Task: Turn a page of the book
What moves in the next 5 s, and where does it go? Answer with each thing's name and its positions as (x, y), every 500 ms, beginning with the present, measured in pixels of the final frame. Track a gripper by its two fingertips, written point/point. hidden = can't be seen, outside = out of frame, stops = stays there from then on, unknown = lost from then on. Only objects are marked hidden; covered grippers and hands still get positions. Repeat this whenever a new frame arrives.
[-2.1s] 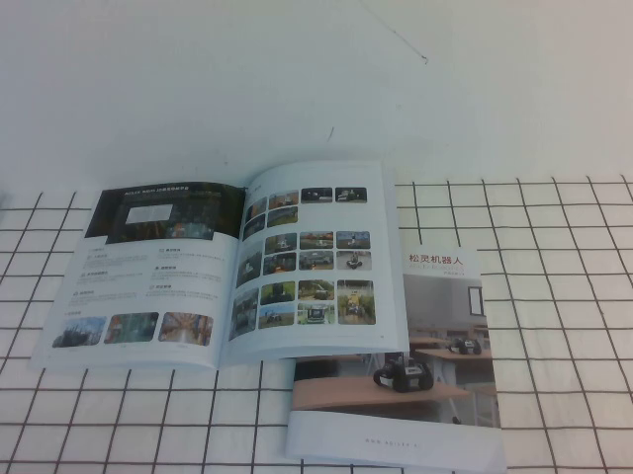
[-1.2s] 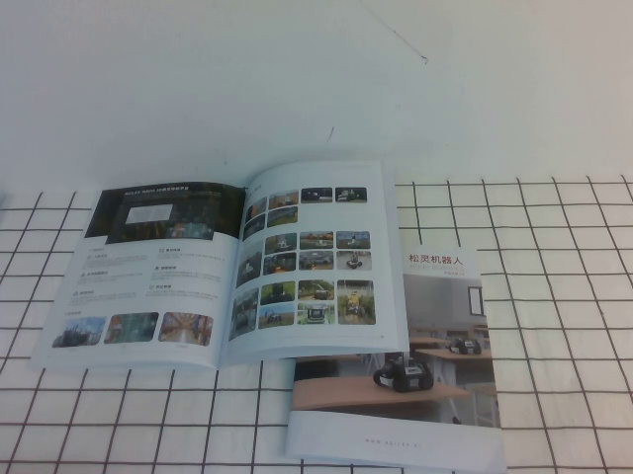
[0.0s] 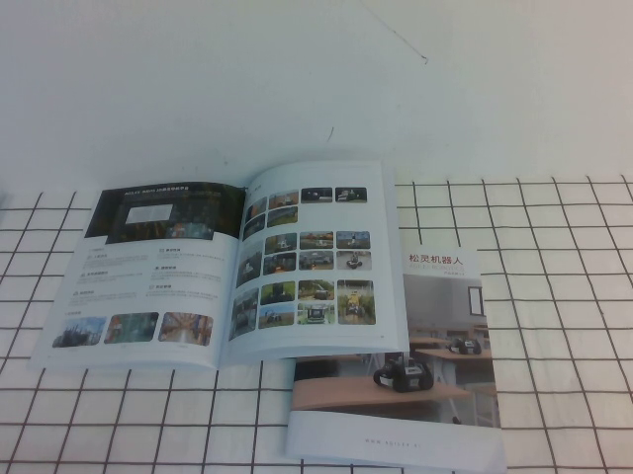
robot's left gripper: outside outside outside outside outside outside (74, 369)/(74, 369) (104, 330)/(104, 330) (151, 272)/(151, 272) (200, 243)/(200, 243) (264, 261)/(264, 261)
robot's right gripper: outside outside outside outside outside outside outside outside (503, 279)/(504, 279) (427, 231)/(442, 230) (408, 225)/(425, 223)

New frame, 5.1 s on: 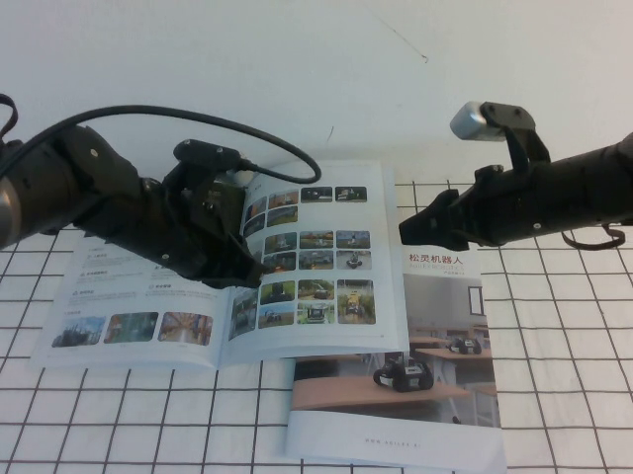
open illustrated booklet: (228, 268) (228, 268) (228, 268) (228, 267) (229, 262) stops
robot's left gripper: (260, 271)/(260, 271) (201, 283)/(201, 283) (203, 304)/(203, 304) (207, 305)/(207, 305) (207, 304)/(207, 304) (233, 265)/(233, 265) (327, 326)/(327, 326) (335, 359)/(335, 359) (336, 332)/(336, 332) (279, 294)/(279, 294) (281, 295)/(281, 295)
robot's right gripper: (406, 233)/(423, 231) (375, 259)/(397, 257) (373, 275)/(396, 274) (367, 278)/(389, 280) (341, 237)/(359, 241) (333, 228)/(350, 232) (332, 224)/(349, 229) (330, 213)/(346, 220) (326, 210)/(341, 219) (329, 226)/(345, 232) (345, 237)/(357, 241)

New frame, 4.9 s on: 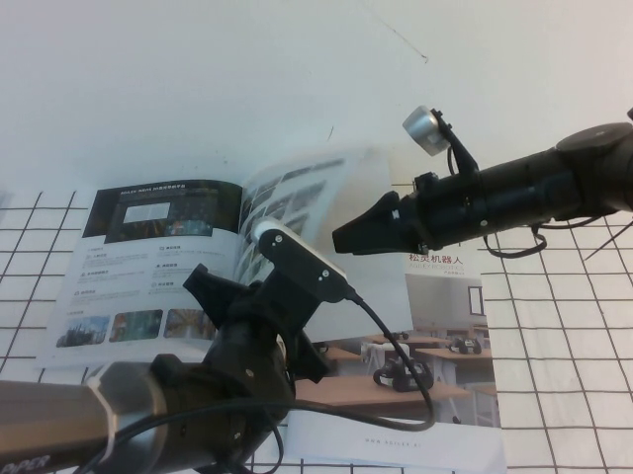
robot's left gripper: (277, 292)/(277, 292) (284, 297)/(284, 297) (284, 297)/(284, 297) (241, 267)/(241, 267) (137, 272)/(137, 272) (200, 251)/(201, 251) (154, 204)/(154, 204) (52, 314)/(52, 314) (82, 332)/(82, 332) (125, 381)/(125, 381) (122, 389)/(122, 389)
robot's right gripper: (341, 241)/(355, 245) (371, 210)/(378, 205) (373, 271)/(373, 271) (383, 326)/(383, 326) (384, 328)/(385, 328) (368, 299)/(368, 299) (391, 163)/(391, 162) outside outside outside outside

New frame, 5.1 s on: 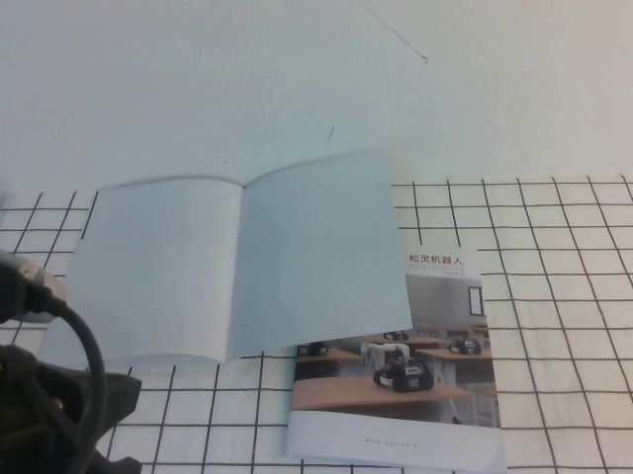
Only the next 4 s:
robot's left gripper: (121, 390)/(121, 390) outside outside outside outside outside stops

